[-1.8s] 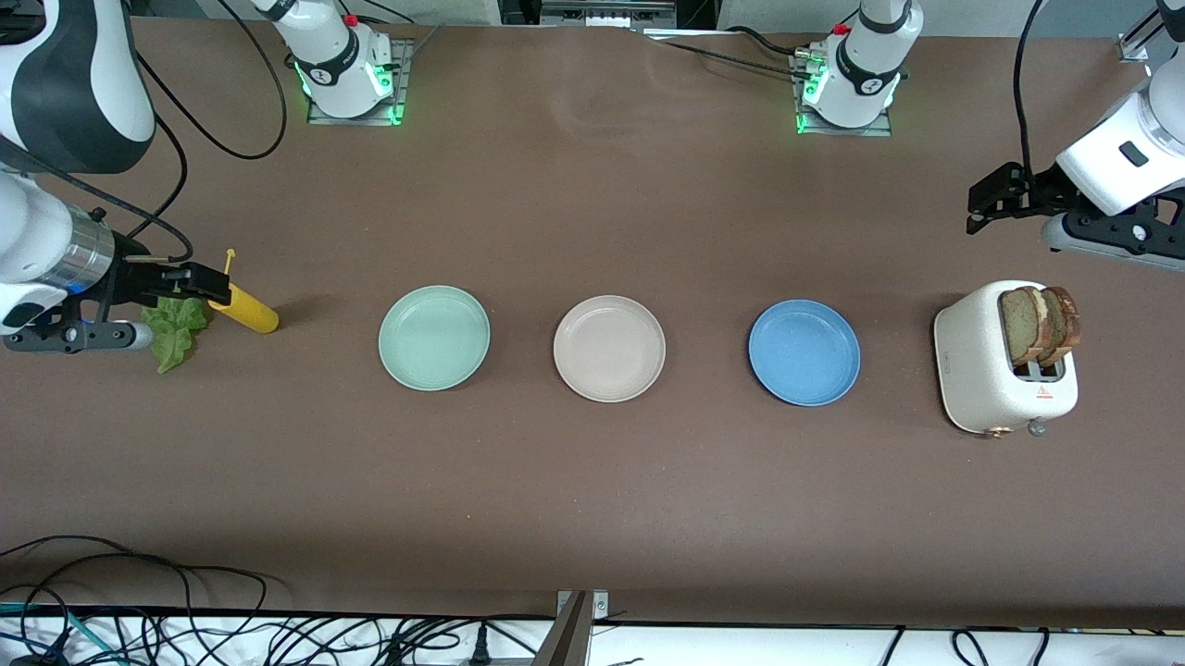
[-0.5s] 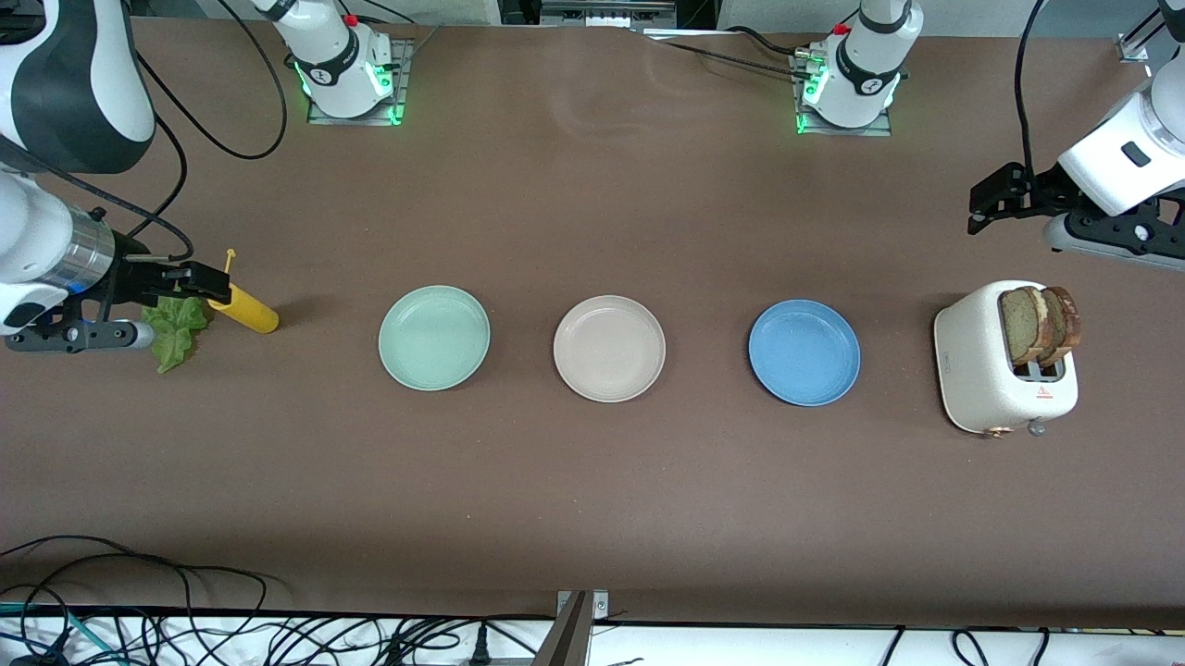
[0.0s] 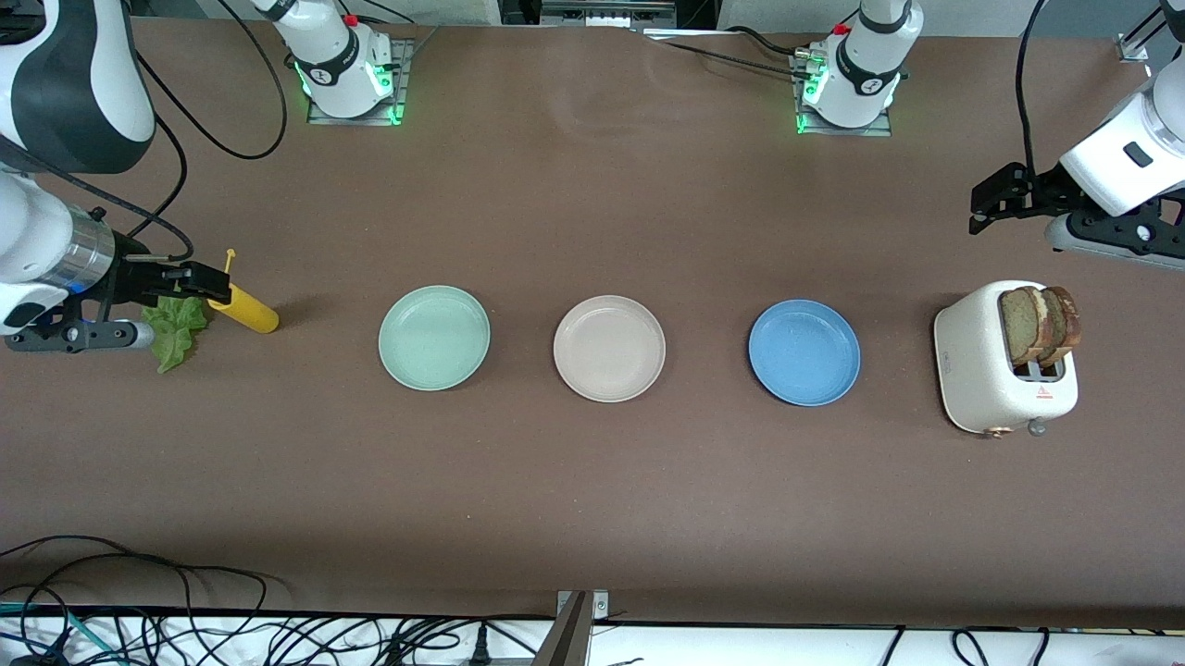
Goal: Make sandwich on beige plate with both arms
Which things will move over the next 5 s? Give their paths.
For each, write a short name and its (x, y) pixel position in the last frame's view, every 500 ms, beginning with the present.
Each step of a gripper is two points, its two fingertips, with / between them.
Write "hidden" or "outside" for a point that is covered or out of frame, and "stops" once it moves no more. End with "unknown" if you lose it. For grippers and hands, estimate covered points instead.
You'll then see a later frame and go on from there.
robot's left gripper: (975, 226)/(1052, 242) (975, 226)/(1052, 242) (974, 224)/(1051, 240) (983, 224)/(1060, 238) (990, 225)/(1068, 238) (991, 225)/(1069, 238) (1010, 227)/(1089, 238) (1013, 227)/(1091, 237) (1012, 252)/(1085, 259) (1043, 308)/(1112, 316) (1009, 322)/(1072, 329)

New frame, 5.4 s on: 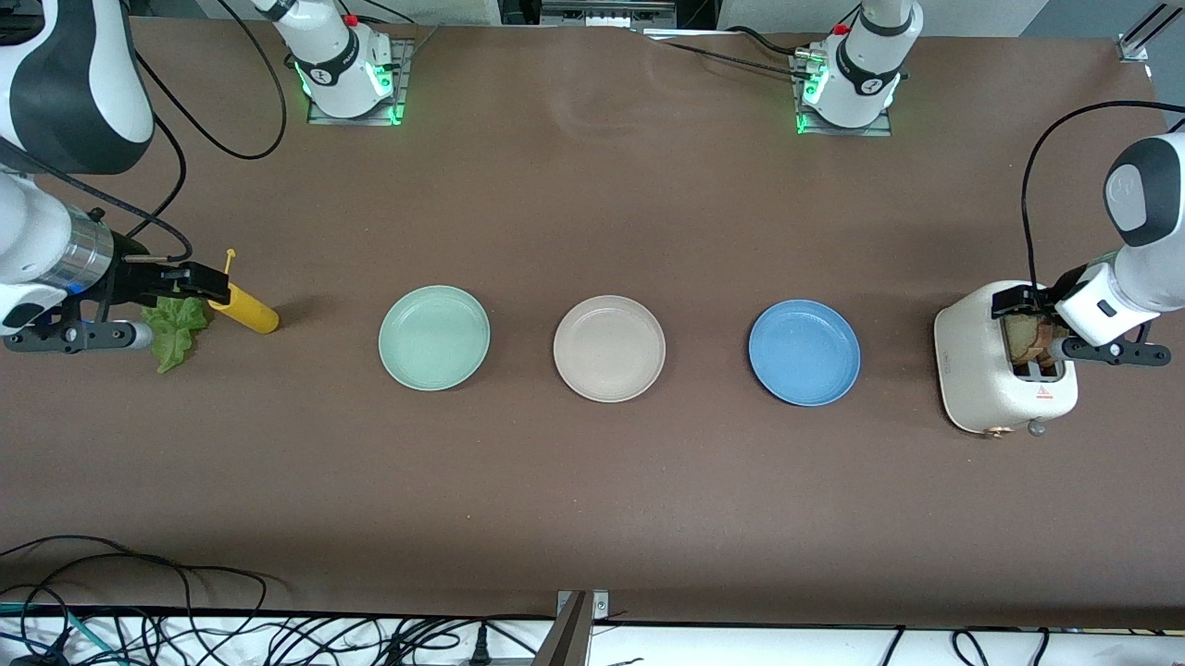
slice of bread: (1015, 329) (1015, 329) (1020, 321) (995, 299) (842, 298) (685, 323) (653, 333) (632, 341) (619, 349) stops
robot's left gripper: (996, 313)/(1055, 318) (1004, 311)/(1041, 313) (1030, 306)/(1039, 307) (1024, 270)/(1031, 271) (843, 274)/(848, 276) (691, 309)/(695, 310) (640, 322)/(643, 323) (639, 336)/(643, 338) (634, 335)/(655, 346) (663, 337)/(699, 354) (751, 345)/(805, 362)
robot's right gripper: (156, 300)/(223, 298) (156, 300)/(223, 298) (156, 300)/(223, 298) (155, 300)/(222, 298) (155, 300)/(222, 298) (155, 300)/(222, 298) (155, 300)/(222, 298) (156, 300)/(222, 298) (155, 300)/(222, 298) (156, 301)/(222, 298) (97, 315)/(164, 312)

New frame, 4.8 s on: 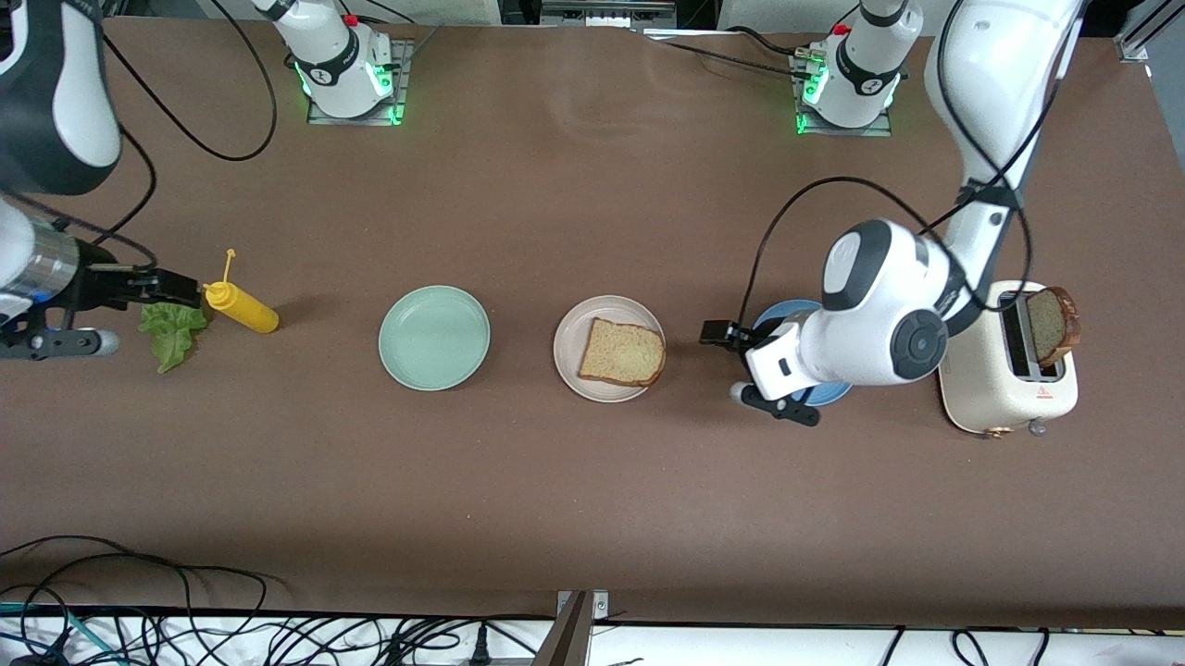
green lettuce leaf: (174, 326) (174, 326) (174, 326) (174, 326) (174, 326) (168, 325) (146, 324) (160, 321) (240, 312) (322, 304) (487, 327)
robot's left gripper: (704, 336)/(751, 355) (826, 356)/(888, 371) (932, 307)/(1008, 316) (974, 276)/(1052, 280) (967, 233)/(1044, 230) (962, 200)/(1039, 197) (961, 196)/(1039, 196) (961, 195)/(1039, 196) (965, 197)/(1042, 196) stops
robot's right gripper: (127, 303)/(194, 302) (83, 321)/(146, 315) (94, 338)/(147, 328) (140, 319)/(187, 310) (143, 319)/(191, 308) (152, 321)/(186, 313) (161, 318)/(172, 316) (119, 324)/(130, 321) (149, 316)/(160, 315) (340, 297)/(350, 299) (495, 327)/(503, 333)

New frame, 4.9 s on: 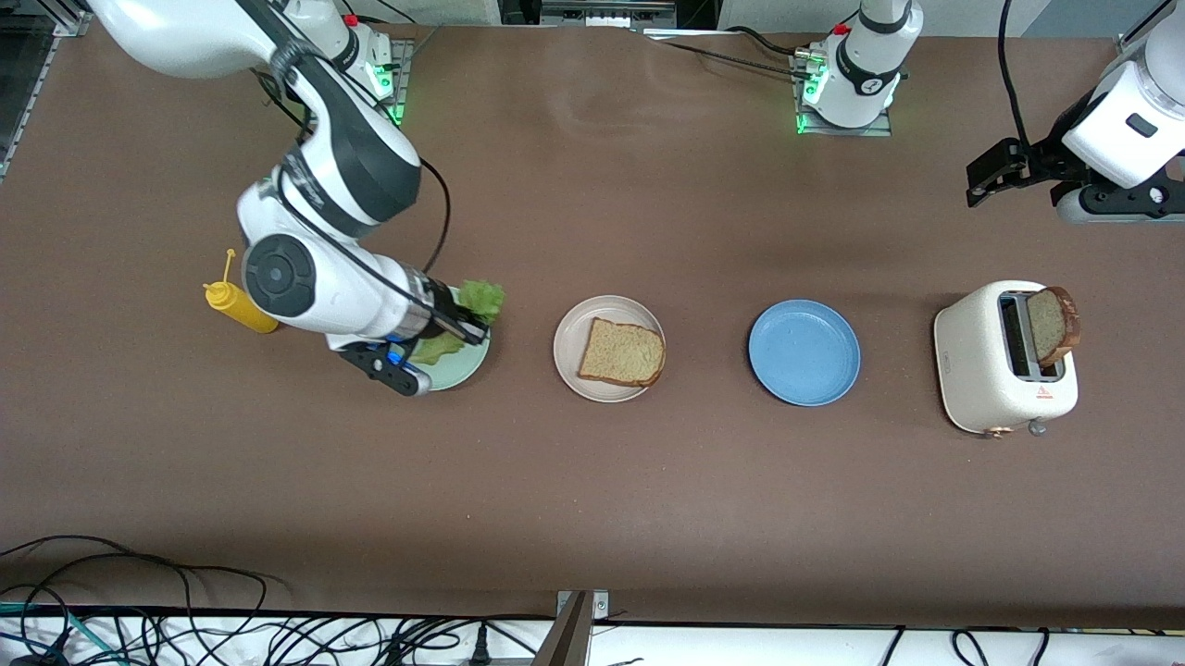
green lettuce leaf: (459, 322) (580, 342) (611, 344) (616, 344) (623, 349) stops
robot's right gripper: (471, 318)/(480, 323) (589, 343)/(595, 349) (624, 343)/(629, 349) (625, 341)/(630, 348) (618, 337)/(637, 364) (569, 347)/(596, 388) (401, 334)/(442, 368) (191, 324)/(255, 326) (93, 340)/(163, 335) (109, 326)/(181, 316) (74, 338)/(122, 300)

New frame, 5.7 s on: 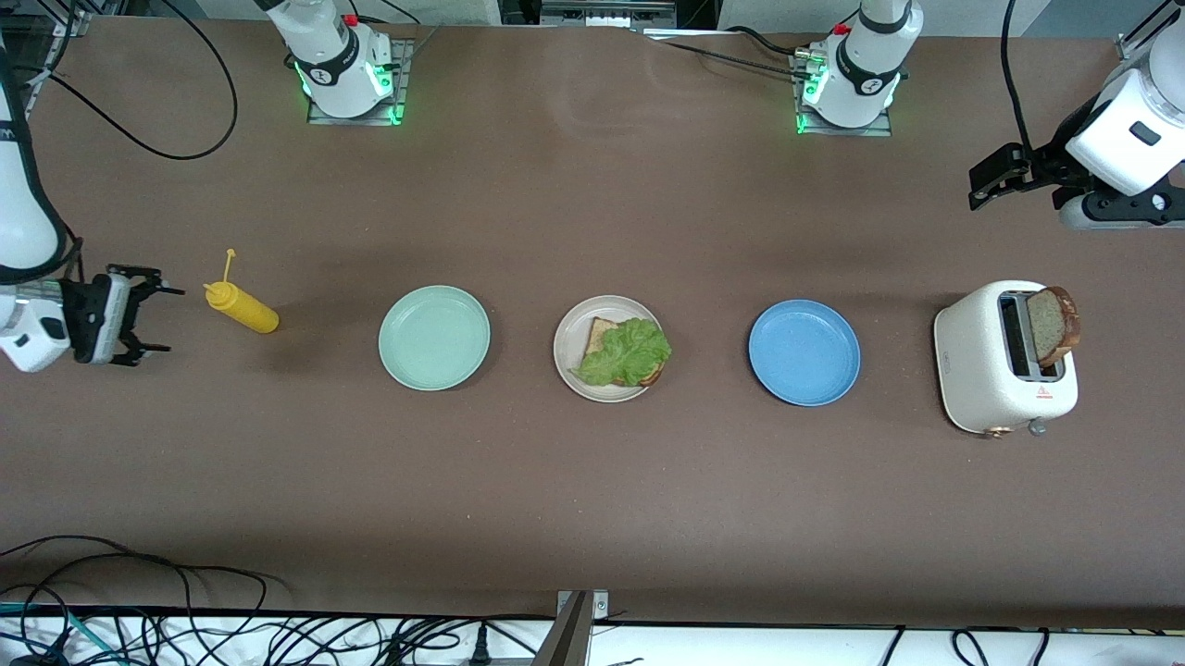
yellow mustard squeeze bottle: (243, 307) (243, 307) (244, 306) (246, 305) (269, 316) (295, 328) (376, 333) (470, 335) (516, 333) (531, 338) (523, 347)
robot's right gripper: (169, 346)/(181, 294) (212, 334)/(218, 285) (233, 331)/(237, 283) (245, 324)/(247, 289) (249, 320)/(250, 304) (276, 340)/(276, 336) (367, 346)/(368, 342) (461, 340)/(461, 336) (511, 336)/(511, 332) (513, 347)/(513, 343) (513, 351)/(512, 348)

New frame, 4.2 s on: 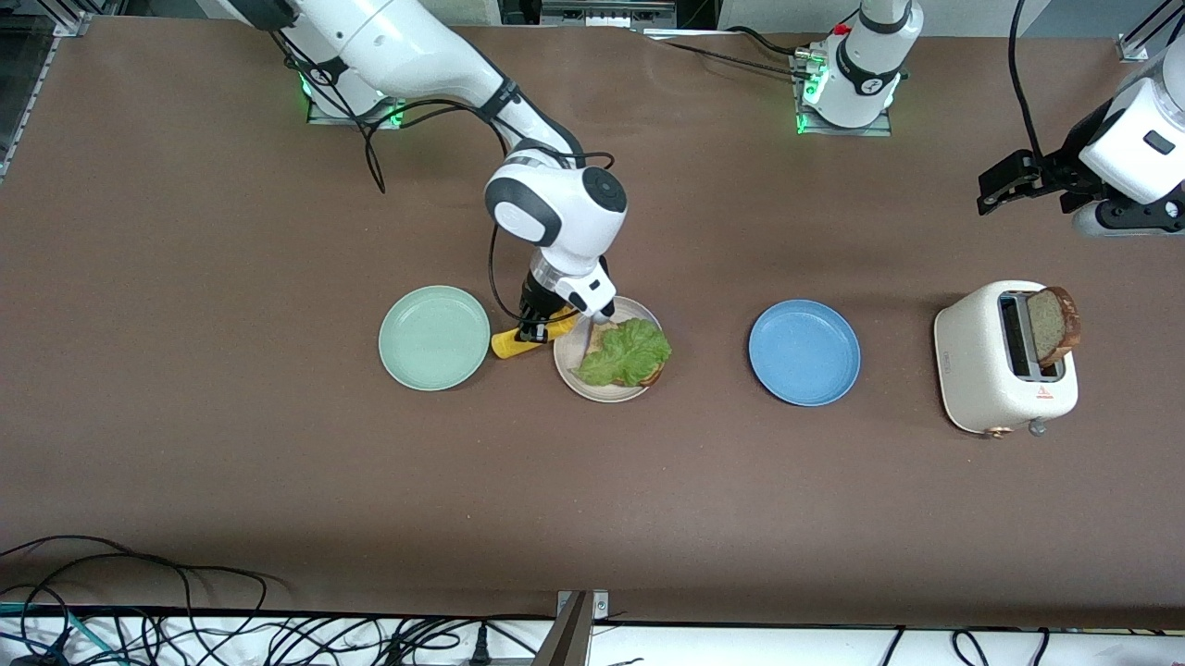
slice of bread: (1046, 327) (1046, 327) (1046, 327) (1046, 327) (1046, 327) (1046, 327) (1046, 327) (1046, 325) (1050, 310) (976, 293) (863, 295)
yellow mustard squeeze bottle: (535, 333) (527, 342) (520, 350) (422, 354) (308, 357) (224, 340) (199, 317) (205, 311) (210, 315) stops
robot's left gripper: (983, 206)/(1059, 204) (984, 206)/(1060, 204) (991, 209)/(1067, 206) (1023, 245)/(1093, 235) (1040, 309)/(1107, 309) (1039, 321)/(1102, 324) (1035, 323)/(1074, 325) (1051, 323)/(1059, 323) (1067, 298)/(1074, 299) (1003, 280)/(1009, 281) (850, 275)/(854, 277)
robot's right gripper: (518, 339)/(518, 335) (510, 352)/(509, 349) (507, 353)/(506, 350) (432, 375)/(432, 371) (286, 372)/(286, 367) (221, 347)/(220, 342) (200, 324)/(199, 319) (211, 320)/(211, 316) (214, 324)/(214, 320) (217, 336)/(216, 314) (190, 347)/(191, 305)

